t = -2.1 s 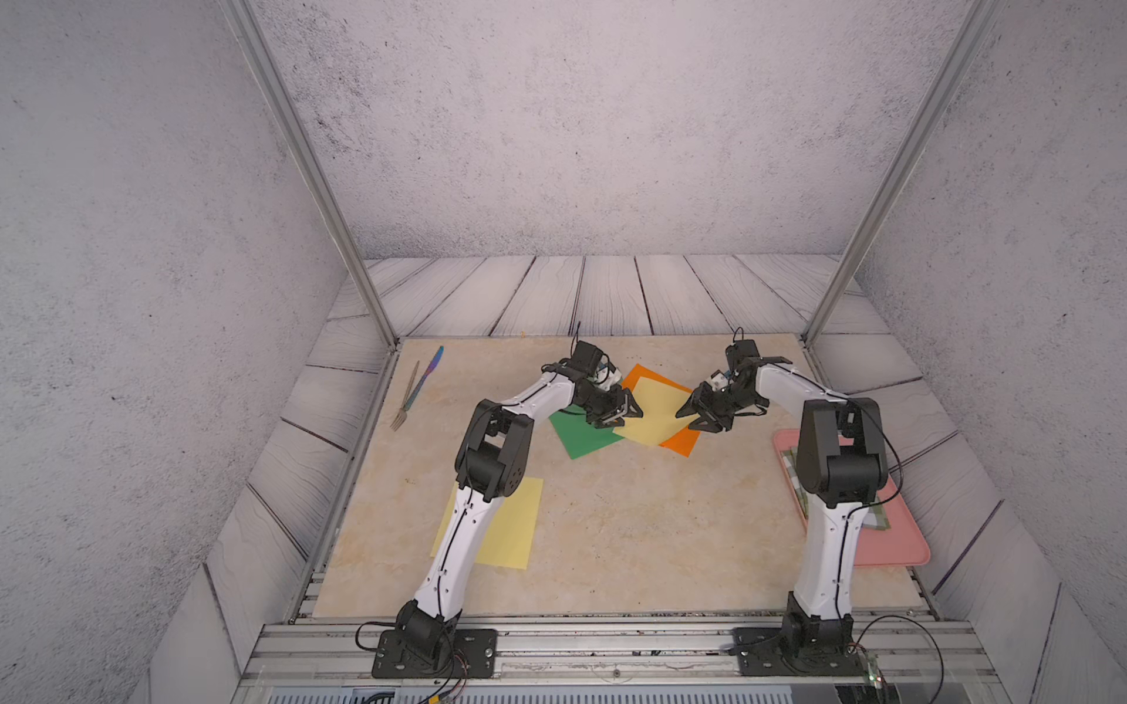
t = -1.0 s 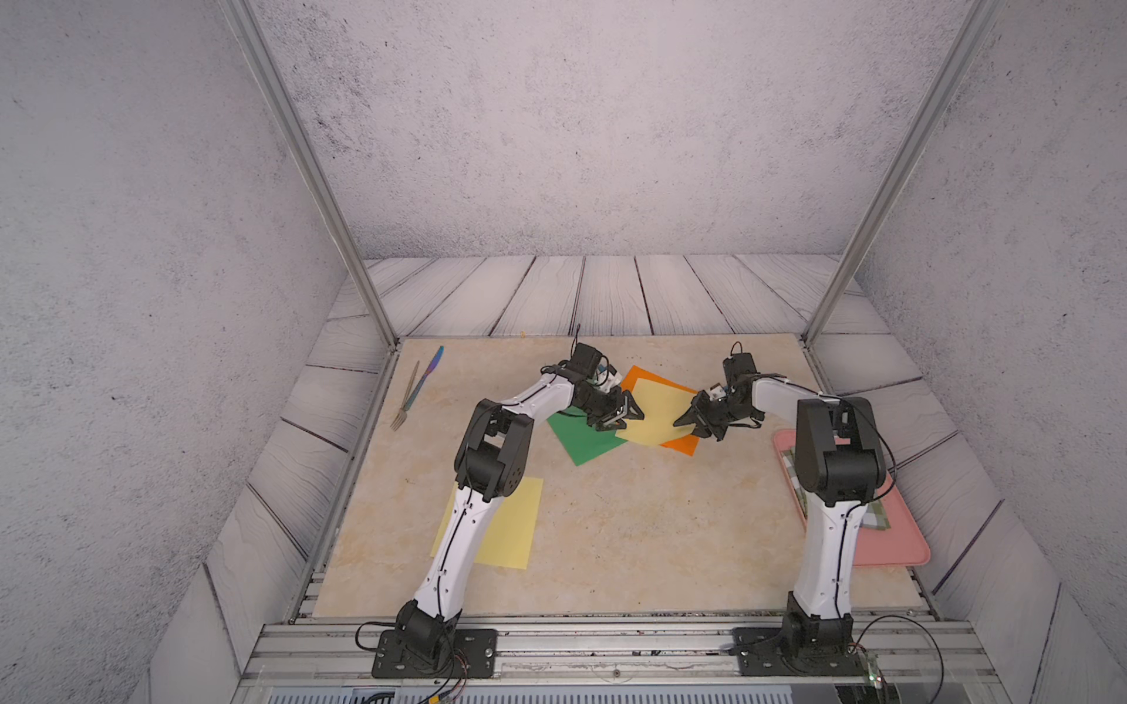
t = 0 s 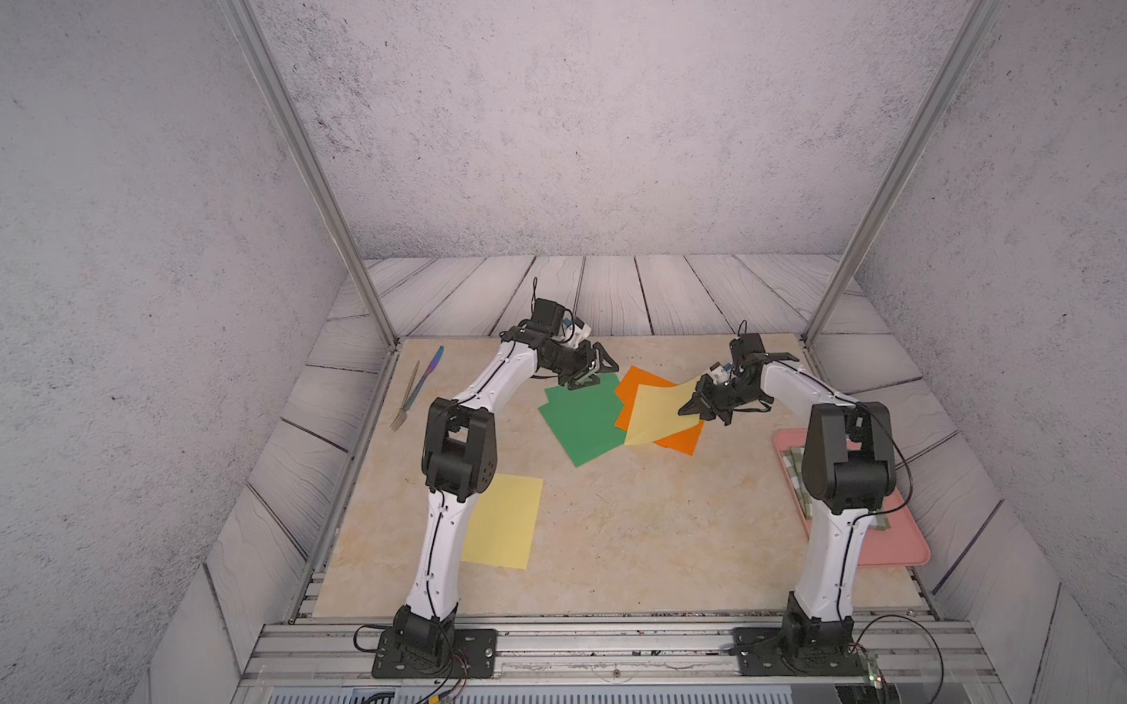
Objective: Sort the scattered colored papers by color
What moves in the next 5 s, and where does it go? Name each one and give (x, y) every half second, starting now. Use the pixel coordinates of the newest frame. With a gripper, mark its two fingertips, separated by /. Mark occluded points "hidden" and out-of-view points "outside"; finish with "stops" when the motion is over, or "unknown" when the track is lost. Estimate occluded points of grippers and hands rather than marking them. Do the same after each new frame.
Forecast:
yellow paper: (662, 412) (638, 414) (614, 415) (526, 460) (492, 492) (488, 501) (486, 508) stops
robot's left gripper: (600, 381)/(619, 369) (575, 385)/(595, 372) (521, 361)/(549, 348) (475, 418)/(508, 403) (454, 455)/(491, 440) (459, 468)/(496, 453) (462, 477)/(498, 462) (460, 489)/(497, 475) (460, 497)/(497, 484) (458, 502)/(495, 489) (459, 507)/(495, 494)
robot's right gripper: (679, 413)/(680, 413) (675, 391)/(675, 392) (616, 415)/(616, 416) (522, 455)/(522, 456) (502, 492)/(502, 492) (507, 505)/(507, 505) (498, 511)/(499, 511) (509, 523)/(510, 523) (502, 512)/(502, 513) (492, 518)/(492, 518) (488, 515)/(500, 526)

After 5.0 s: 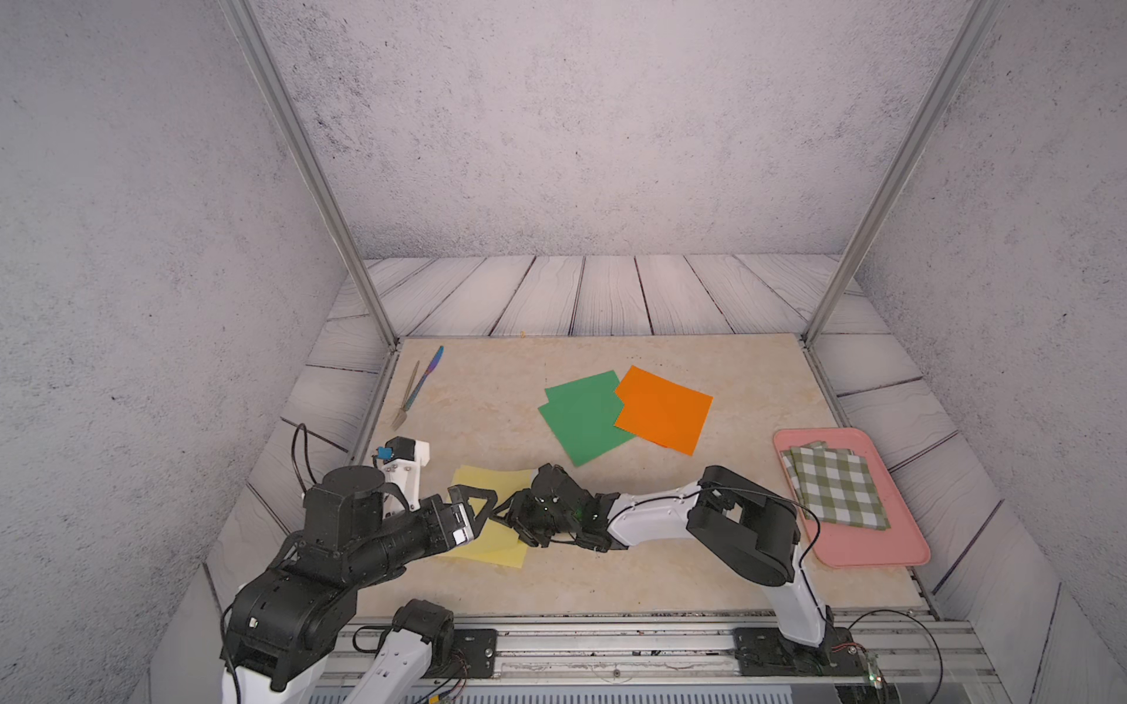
robot's left gripper: (459, 508)/(495, 494) (462, 511)/(499, 497) (471, 503)/(506, 488) (483, 483)/(517, 467) (485, 477)/(519, 459) (492, 464)/(525, 446) (519, 420)/(551, 402) (590, 357)/(616, 344) (592, 375)/(609, 357) (629, 395)/(647, 379) (626, 408)/(646, 394)
robot's right gripper: (489, 516)/(502, 528) (504, 537)/(525, 555) (525, 550)/(552, 567) (543, 537)/(571, 554) (521, 501)/(547, 517) (518, 491)/(542, 507) (644, 368)/(663, 389) (681, 382)/(699, 406) (684, 395)/(703, 417) (691, 397)/(710, 419) (691, 419)/(710, 442)

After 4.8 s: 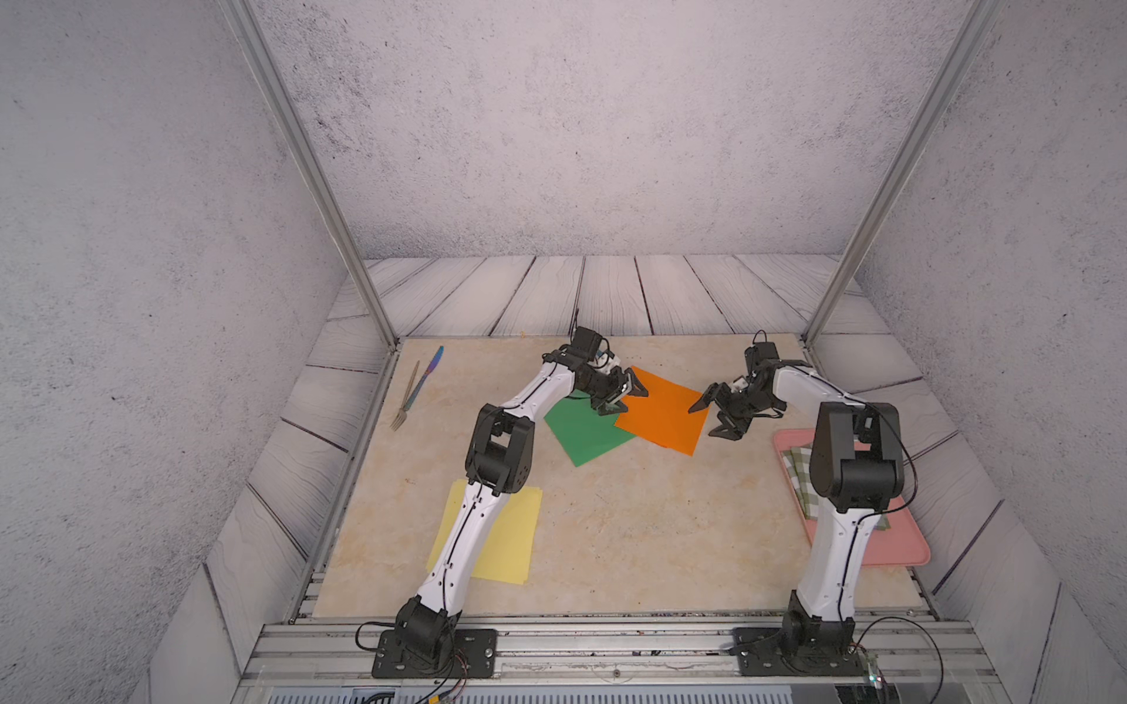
orange paper: (664, 410) (665, 412) (671, 415) (673, 417) (667, 409) (662, 402) (664, 405) (660, 403) (659, 393) (657, 383) (653, 378)
robot's left gripper: (628, 408)/(648, 393) (625, 412)/(646, 399) (635, 418)/(656, 405) (637, 420)/(658, 407) (638, 422)/(658, 408) (639, 422)/(658, 409) (637, 419)/(657, 406) (618, 371)/(637, 356) (616, 386)/(634, 370) stops
robot's right gripper: (691, 410)/(710, 433) (692, 424)/(711, 447) (687, 426)/(707, 447) (684, 426)/(705, 445) (675, 403)/(692, 423) (666, 404)/(681, 421) (671, 412)/(678, 420) (668, 408)/(673, 416) (665, 389)/(668, 396) (664, 378)/(666, 386) (660, 378)/(662, 387)

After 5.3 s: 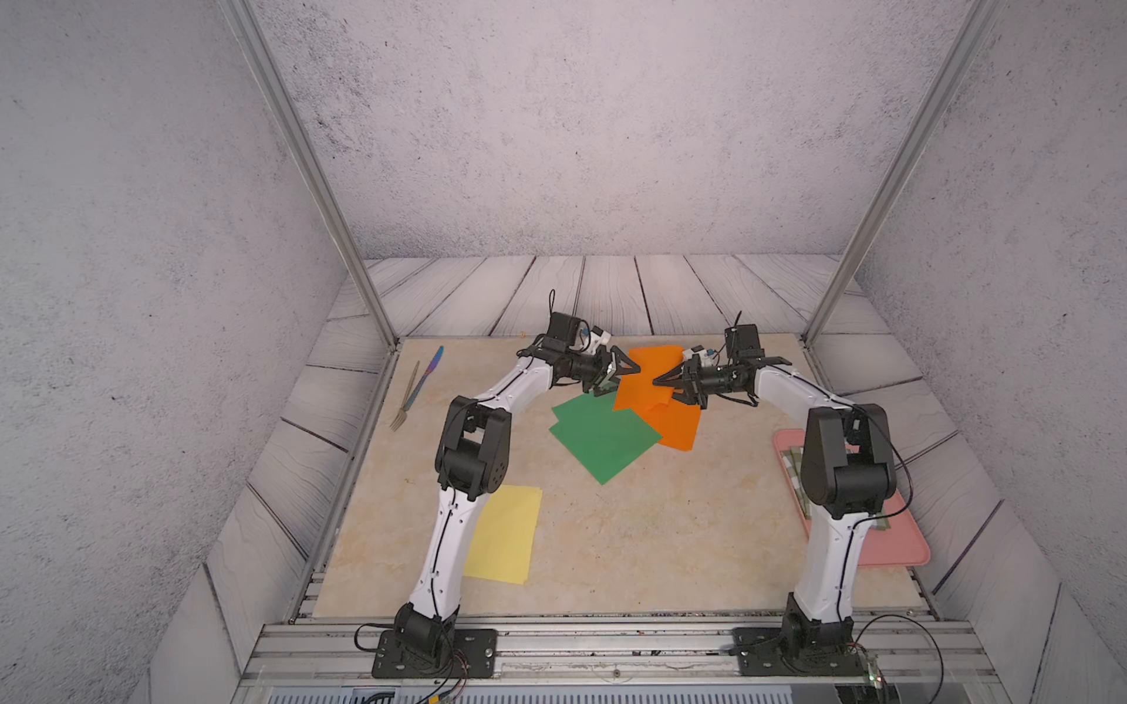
orange paper: (650, 378) (646, 382) (646, 387) (646, 384) (620, 371) (670, 450) (629, 518) (626, 535) (618, 548) (618, 544) (612, 538)
robot's left gripper: (627, 384)/(640, 369) (628, 391)/(636, 382) (632, 385)/(633, 384) (632, 377)/(632, 377) (617, 353)/(617, 353) (660, 425)/(661, 425) (603, 508)/(604, 507) (588, 526)/(589, 526) (573, 548)/(574, 548) (575, 540)/(576, 540) (570, 533)/(572, 532)
robot's right gripper: (653, 382)/(656, 390) (650, 387)/(653, 395) (651, 392)/(654, 401) (652, 382)/(663, 405) (701, 396)/(732, 418) (742, 425)/(780, 447) (751, 455)/(789, 477) (745, 456)/(782, 479) (740, 461)/(777, 483) stops

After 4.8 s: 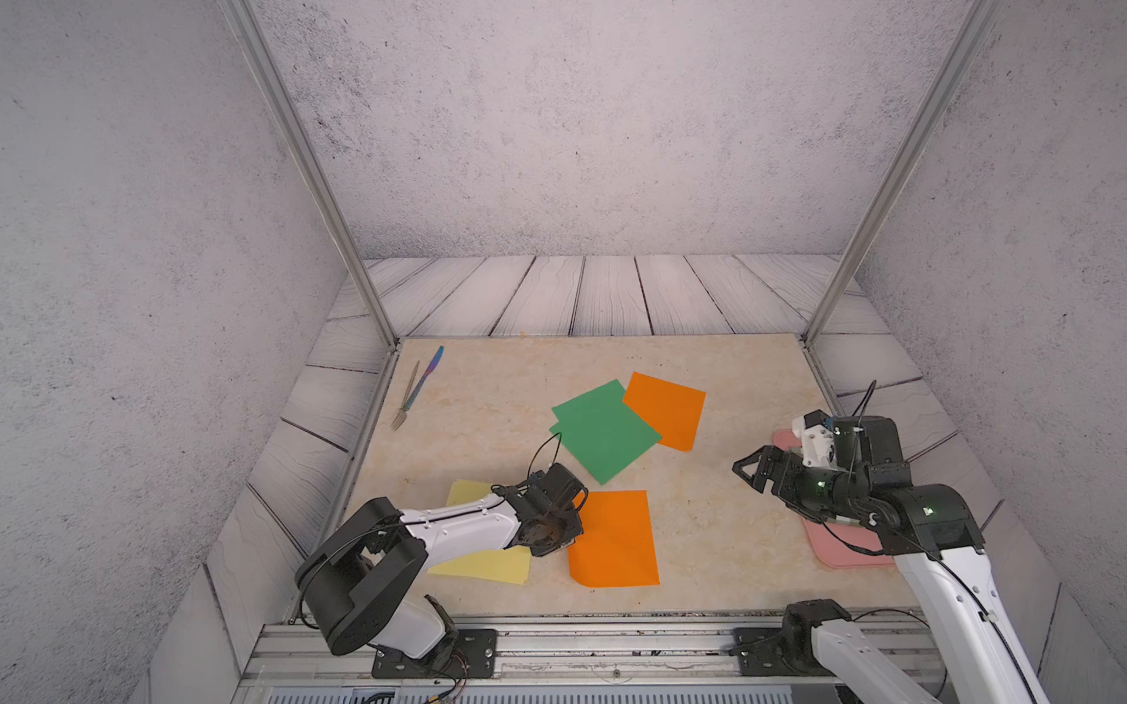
orange paper: (662, 410) (662, 410) (662, 410) (662, 410) (662, 410) (662, 410) (662, 411) (671, 420) (689, 434) (706, 448) (713, 458)
green paper: (606, 435) (606, 435) (606, 435) (606, 435) (606, 435) (606, 435) (606, 435) (611, 439) (620, 444) stops
green paper: (602, 422) (602, 422) (602, 422) (602, 422) (602, 422) (602, 422) (603, 423) (610, 427) (620, 432) stops
robot's left gripper: (570, 536)/(571, 535) (567, 534)/(575, 531) (556, 522)/(568, 517) (577, 448)/(598, 440) (606, 436)/(626, 430) (596, 444)/(616, 438) (589, 443)/(610, 437) (593, 446)/(613, 439) (607, 458)/(625, 450) (618, 446)/(636, 439) (615, 440)/(631, 431)
robot's right gripper: (736, 466)/(772, 488) (733, 467)/(770, 489) (731, 469)/(767, 491) (713, 442)/(745, 464) (678, 414)/(704, 430) (661, 409)/(685, 424) (648, 414)/(673, 428) (657, 426)/(684, 441) (675, 452)/(706, 469) (678, 460)/(710, 476) (680, 465)/(714, 481)

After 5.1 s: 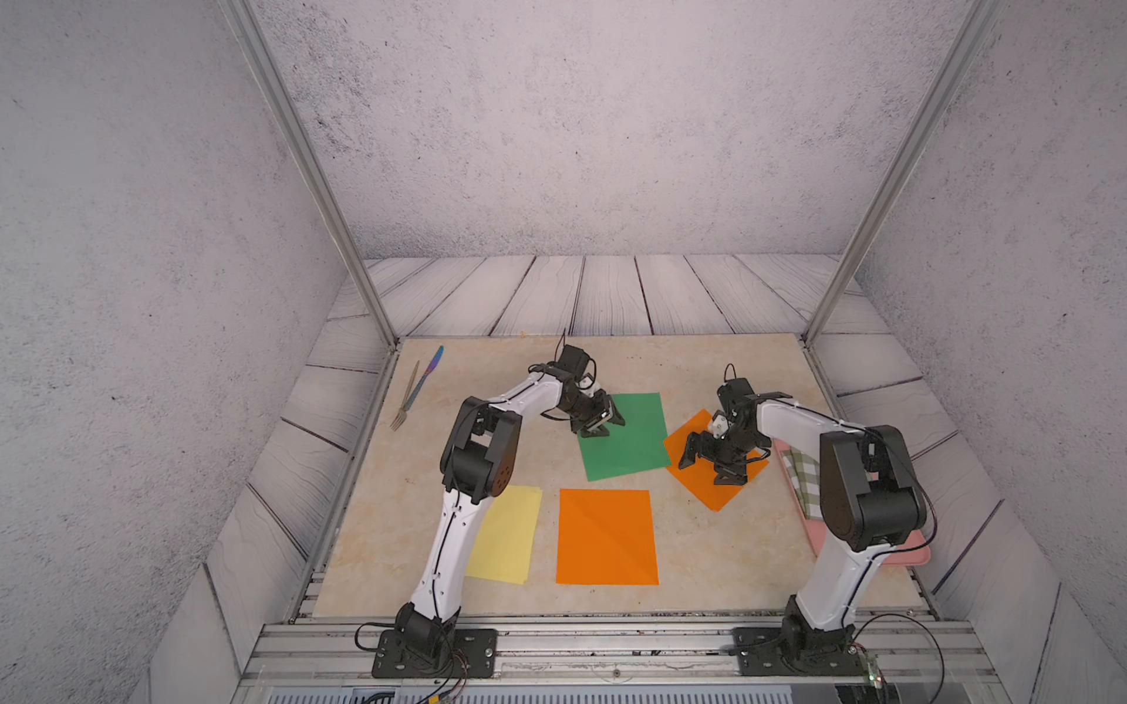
green paper: (622, 438) (598, 424) stops
green paper: (623, 428) (598, 415) stops
robot's left gripper: (608, 433)/(623, 423) (585, 420)/(600, 410) (585, 388)/(603, 379) (659, 421)/(678, 417) (659, 441)/(678, 437) (659, 446)/(678, 443) (668, 458)/(687, 455) stops
robot's right gripper: (681, 467)/(715, 483) (682, 467)/(717, 481) (678, 466)/(714, 477) (709, 444)/(749, 463) (719, 485)/(757, 512) (717, 495)/(753, 524) (716, 495)/(752, 525) (706, 492)/(736, 525) (695, 475)/(716, 509) (707, 469)/(727, 504) (713, 455)/(731, 488)

